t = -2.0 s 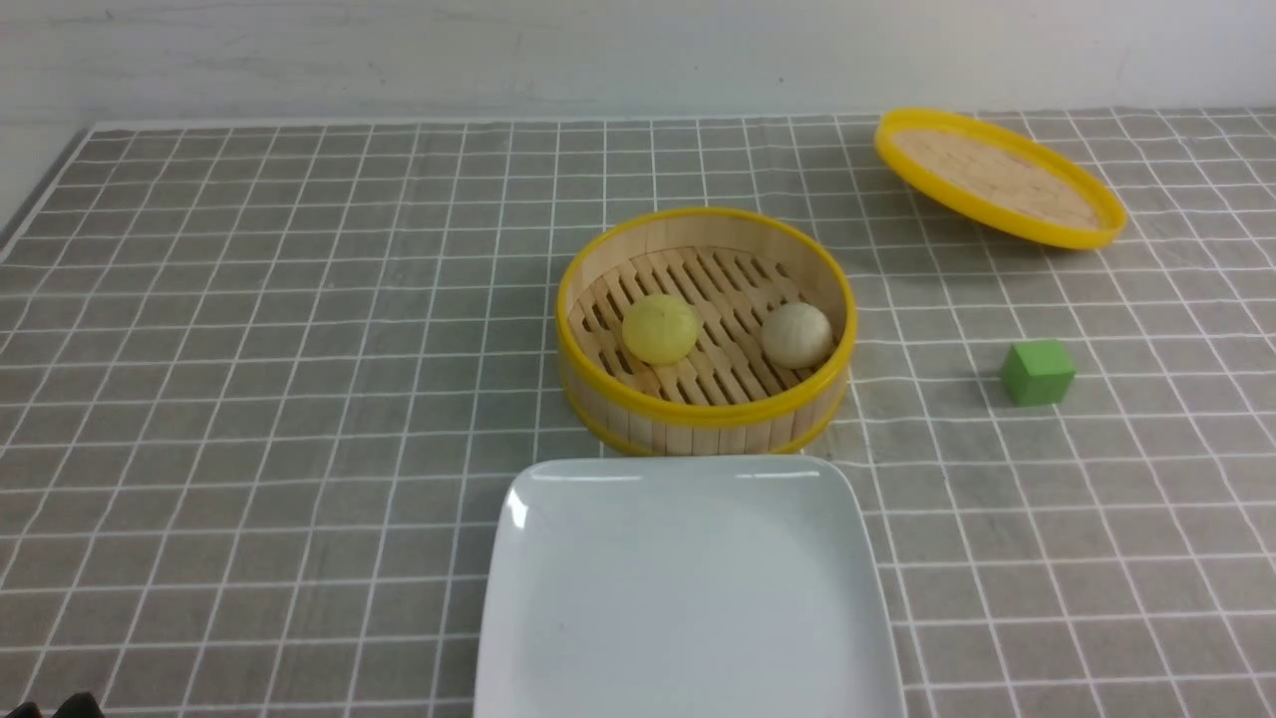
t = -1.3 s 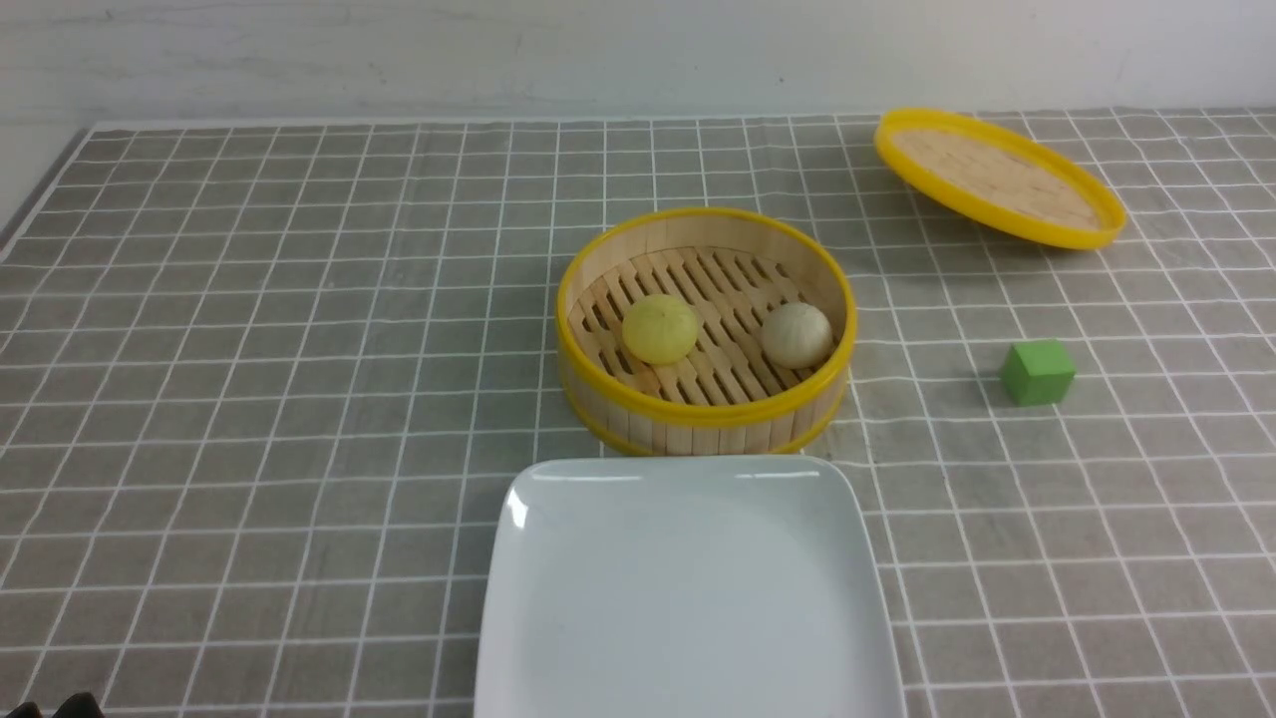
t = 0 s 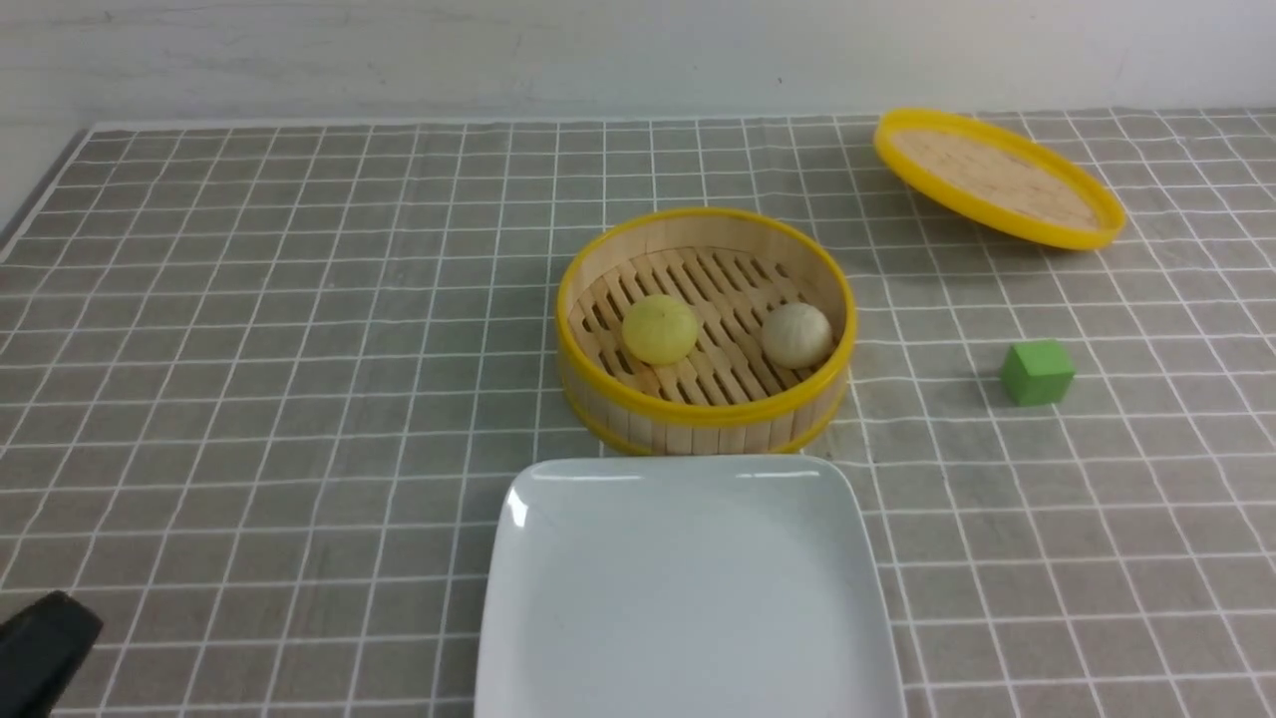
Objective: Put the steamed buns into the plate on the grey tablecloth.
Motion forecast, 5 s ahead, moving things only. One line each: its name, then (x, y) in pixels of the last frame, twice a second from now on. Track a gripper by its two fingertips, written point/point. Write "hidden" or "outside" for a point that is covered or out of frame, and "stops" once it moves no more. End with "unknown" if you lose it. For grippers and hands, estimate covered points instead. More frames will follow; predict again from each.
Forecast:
white steamed bun: (795, 335) (795, 335) (795, 335) (795, 335) (815, 311) (868, 296) (773, 624) (761, 653) (750, 682) stops
robot's left gripper: (66, 624)/(71, 617) outside (223, 715)/(229, 713) (218, 682)/(229, 677) (204, 681)/(219, 676) (199, 662)/(217, 655) (197, 667)/(218, 658) (144, 676)/(182, 665) (173, 530)/(212, 522) (476, 311)/(517, 310) (642, 275)/(691, 284)
robot's right gripper: outside (1167, 541)/(1180, 543) (919, 331)/(956, 329) (779, 296)/(815, 280) (788, 313)/(793, 310) (886, 226)/(890, 224) (750, 614)/(762, 605) (783, 526)/(812, 503) (1123, 379)/(1123, 379) (1241, 546)/(1242, 546) (1225, 547)/(1226, 546)

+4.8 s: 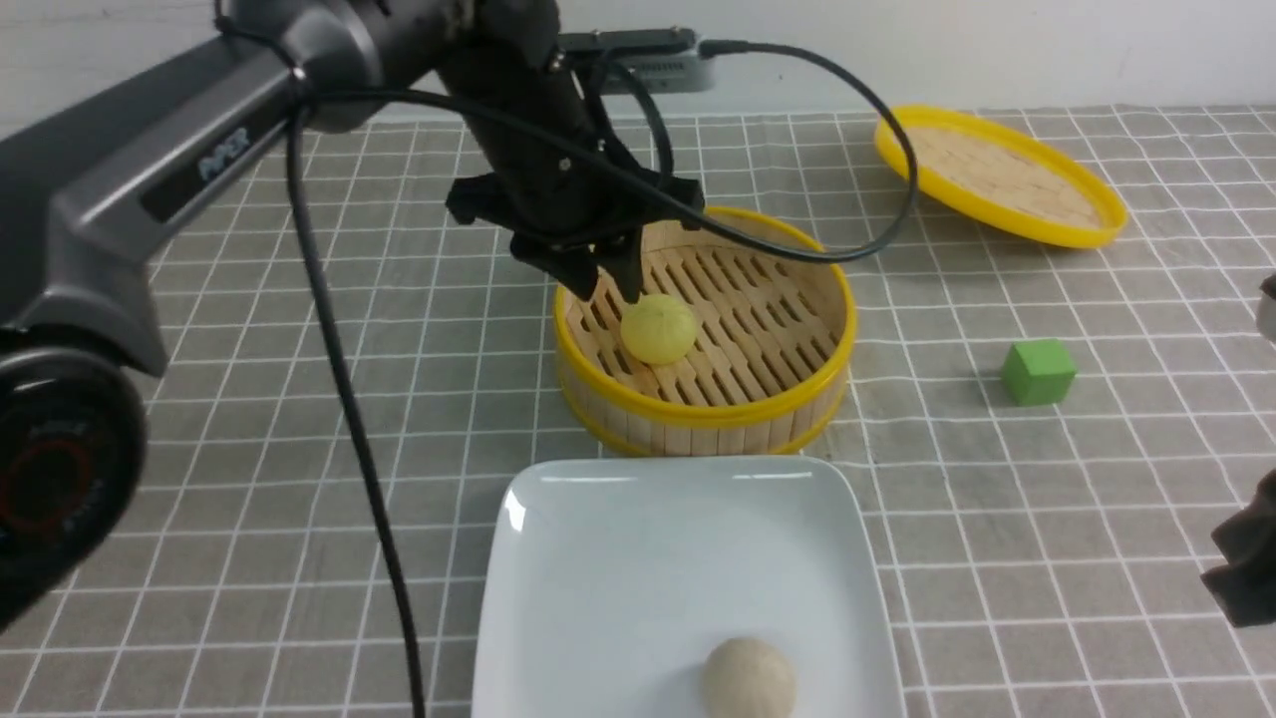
yellow steamed bun: (660, 329) (660, 329) (673, 312) (643, 398) (585, 566) (644, 600) stops
robot's left gripper: (596, 288)/(638, 290) (635, 281)/(684, 290) (661, 331)/(690, 336) (607, 101)/(611, 102) (580, 552)/(587, 553) (572, 551)/(644, 560) (574, 475)/(616, 486) (589, 479)/(590, 479) (590, 480)/(590, 481) (578, 459)/(578, 459) (339, 254)/(340, 254)
robot's right gripper: (1229, 544)/(1231, 543) (1224, 548)/(1227, 546) (1223, 548)/(1228, 545) (1222, 549)/(1228, 545) (1209, 550)/(1216, 545) outside outside outside outside outside outside

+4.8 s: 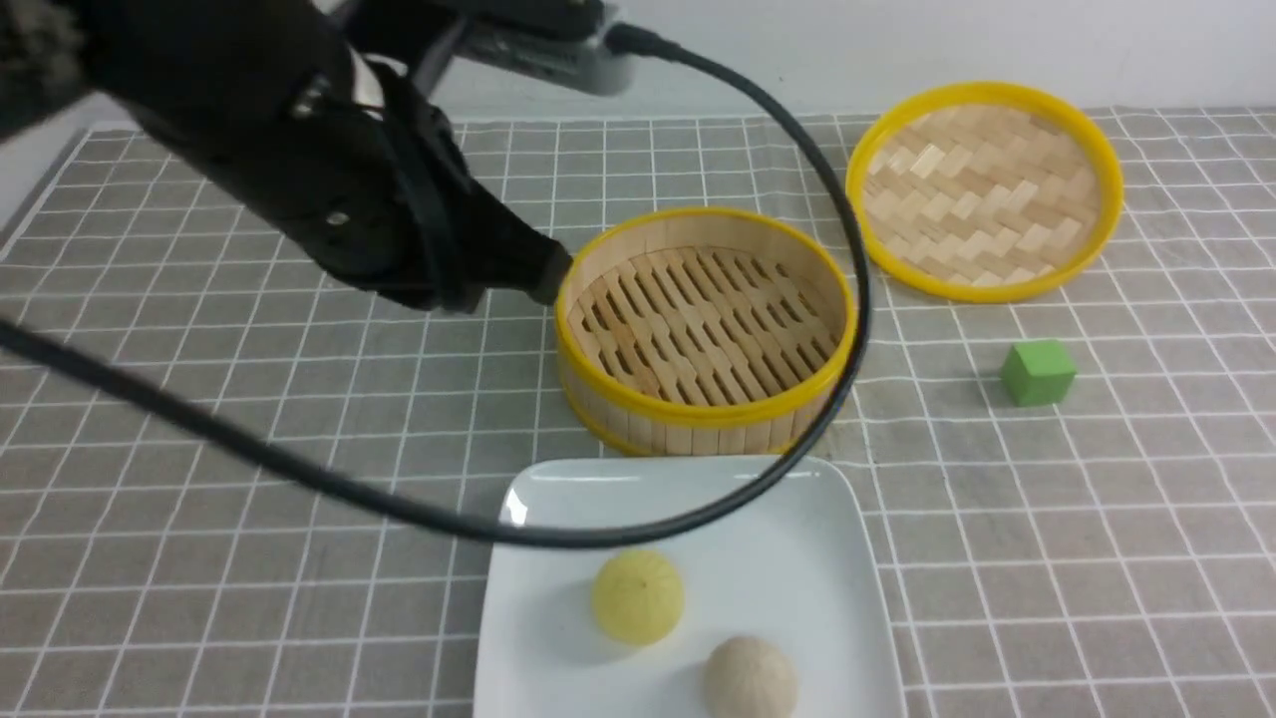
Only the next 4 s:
robot's left gripper: (470, 290)/(471, 290) (127, 323)/(128, 323) (187, 396)/(189, 396) (144, 476)/(149, 476) (86, 599)/(93, 599) outside outside outside outside

